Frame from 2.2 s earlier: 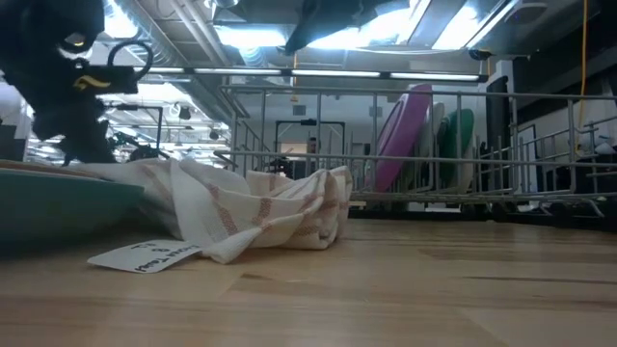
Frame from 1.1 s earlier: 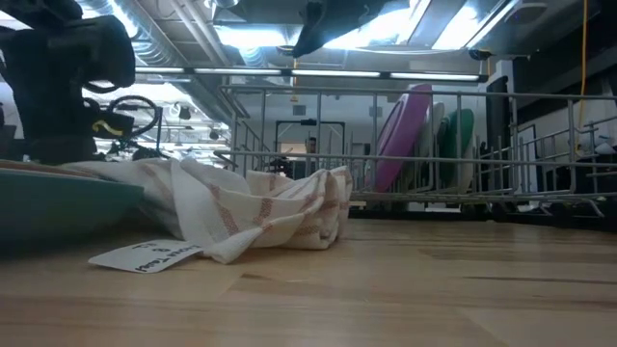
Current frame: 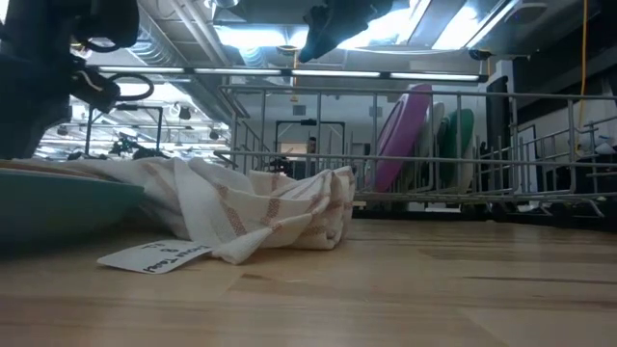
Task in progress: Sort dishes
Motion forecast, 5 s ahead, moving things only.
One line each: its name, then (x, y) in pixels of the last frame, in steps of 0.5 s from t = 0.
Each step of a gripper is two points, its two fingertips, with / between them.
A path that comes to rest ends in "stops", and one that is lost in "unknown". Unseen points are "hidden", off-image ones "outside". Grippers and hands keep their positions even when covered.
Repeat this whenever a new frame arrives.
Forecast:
white ceramic plate: hidden hidden hidden hidden hidden hidden hidden (121, 179) (129, 166) (135, 154) (131, 135)
brown plate: (29, 176) (29, 176) (29, 176) (31, 142) (34, 107) (36, 116) (35, 159) stops
light grey plate: (34, 183) (34, 183) (34, 183) (37, 175) (40, 167) (39, 169) (34, 184) stops
robot's left gripper: (14, 168)/(11, 167) (37, 173)/(22, 175) (33, 195)/(12, 203) (57, 204)/(39, 218) (56, 210)/(48, 218) (68, 201)/(67, 203) (66, 179)/(66, 179) (81, 152)/(81, 152) (89, 128)/(89, 128) (101, 113)/(101, 114) (101, 83)/(101, 83)
robot's right gripper: (313, 58)/(301, 62) (313, 58)/(301, 62) (320, 62)/(307, 66) (320, 61)/(307, 65) (320, 61)/(307, 66) (319, 61)/(307, 65) (317, 61)/(305, 65) (290, 44)/(278, 51) (249, 70)/(238, 70) (221, 36)/(210, 37) (215, 71)/(205, 70)

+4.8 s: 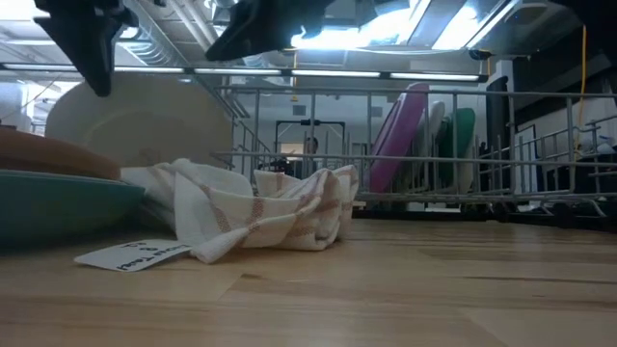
white ceramic plate: (139, 143) (120, 123) (108, 112) (104, 105) (103, 94) (101, 83) (100, 77) (94, 57) (125, 26) (207, 24) (272, 38)
robot's left gripper: (106, 96)/(106, 96) (89, 69)/(89, 69) (69, 62)/(69, 62) (66, 32)/(66, 32) (44, 5)/(44, 5) (15, 1)/outside outside outside outside outside outside
robot's right gripper: (218, 58)/(207, 57) (193, 64)/(187, 62) (184, 78)/(175, 76) (175, 75)/(169, 75) (161, 59)/(160, 59) (146, 42)/(145, 42) (145, 41)/(144, 42) (135, 22)/(135, 23) outside outside outside

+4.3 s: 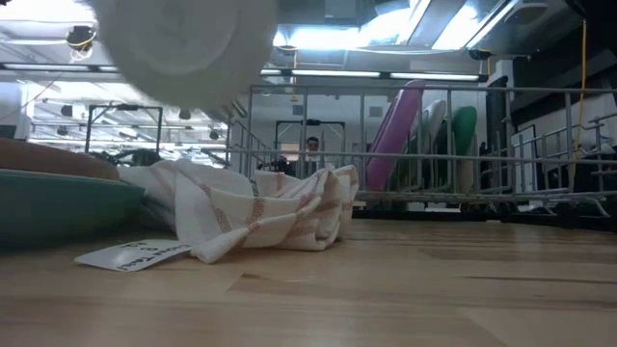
white ceramic plate: (185, 19) (250, 33) (316, 48) (363, 62) (360, 79) (358, 95) (355, 89) (355, 79) (356, 79) (356, 88) (356, 97)
robot's left gripper: outside outside (119, 33)/(119, 33) (113, 70)/(113, 70) stops
robot's right gripper: outside outside (338, 17)/(339, 18) (352, 29)/(354, 30) (349, 35)/(351, 36) (340, 57)/(342, 58) (336, 49)/(338, 51) (341, 40)/(343, 41) (350, 43)/(352, 44) (344, 40)/(346, 41) (346, 51)/(348, 52)

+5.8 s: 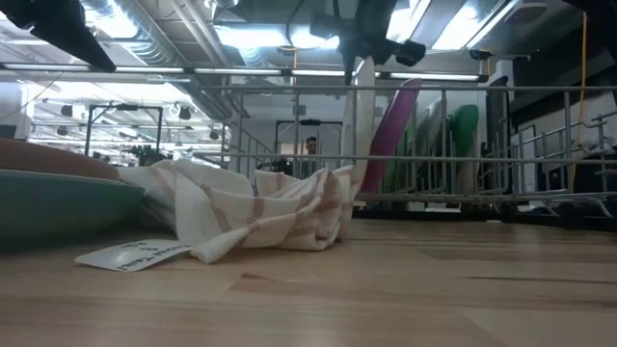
robot's left gripper: (113, 71)/(113, 71) (112, 71)/(112, 71) (111, 72)/(111, 72) (111, 72)/(111, 72) (108, 74)/(108, 74) (89, 77)/(89, 77) (16, 46)/(16, 46) outside outside outside outside
robot's right gripper: (345, 91)/(353, 94) (346, 96)/(357, 99) (363, 92)/(379, 97) (370, 67)/(385, 72) (363, 51)/(376, 56) (329, 8)/(335, 18) outside outside/(352, 1) (458, 14)/(434, 33) (450, 11)/(427, 30) (439, 3)/(417, 23)

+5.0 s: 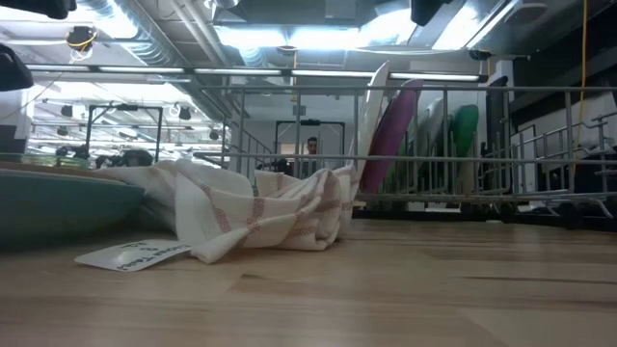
brown plate: (37, 177) (37, 177) (36, 179) (34, 179) (33, 179) (33, 179) (33, 179) (33, 175) (29, 129) (31, 144) (35, 173)
robot's right gripper: (440, 3)/(417, 24) (435, 5)/(414, 25) (434, 4)/(413, 24) outside/(402, 16) stops

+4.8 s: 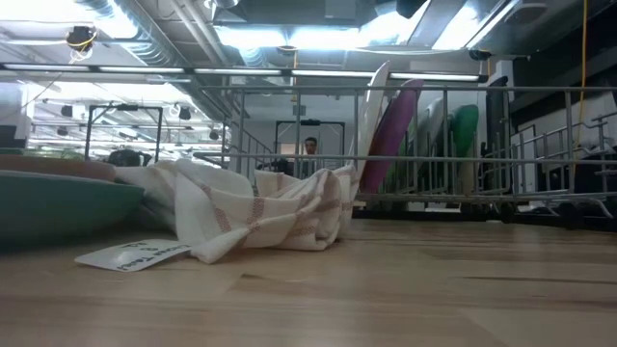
robot's left gripper: outside outside (11, 155)/outside (55, 166)/(31, 176) (88, 167)/(70, 177) (83, 165)/(65, 175) (91, 166)/(74, 176) (106, 167)/(91, 177) (115, 168)/(102, 178) (9, 133)/outside outside

